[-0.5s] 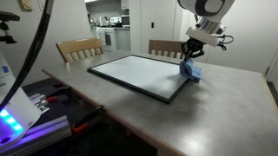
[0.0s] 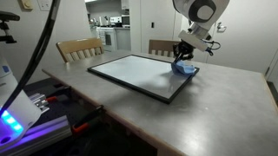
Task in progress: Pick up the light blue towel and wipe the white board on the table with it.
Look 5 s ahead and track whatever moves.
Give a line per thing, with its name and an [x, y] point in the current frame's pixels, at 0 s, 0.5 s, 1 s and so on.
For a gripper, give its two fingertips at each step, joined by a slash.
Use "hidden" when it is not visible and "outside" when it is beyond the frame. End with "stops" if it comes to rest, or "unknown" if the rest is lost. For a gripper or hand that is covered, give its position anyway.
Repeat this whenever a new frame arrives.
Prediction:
light blue towel: [182, 69] [178, 69] [174, 69] [170, 68] [167, 68] [164, 66] [158, 65] [153, 64] [148, 63] [145, 62] [142, 61]
gripper: [175, 64]/[175, 64] [173, 65]/[172, 65] [168, 66]/[167, 66] [161, 68]/[161, 68] [159, 68]/[158, 68] [156, 66]/[156, 66] [151, 64]/[151, 64] [145, 63]/[145, 63] [141, 63]/[141, 62] [138, 62]/[138, 62] [135, 62]/[135, 61]

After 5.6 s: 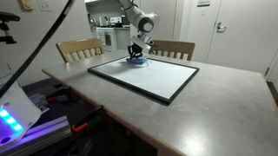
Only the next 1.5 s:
light blue towel: [137, 60] [132, 59] [130, 59] [128, 58]
gripper: [130, 61]/[130, 60] [126, 60]/[126, 60] [122, 59]/[122, 59] [122, 59]/[119, 57]

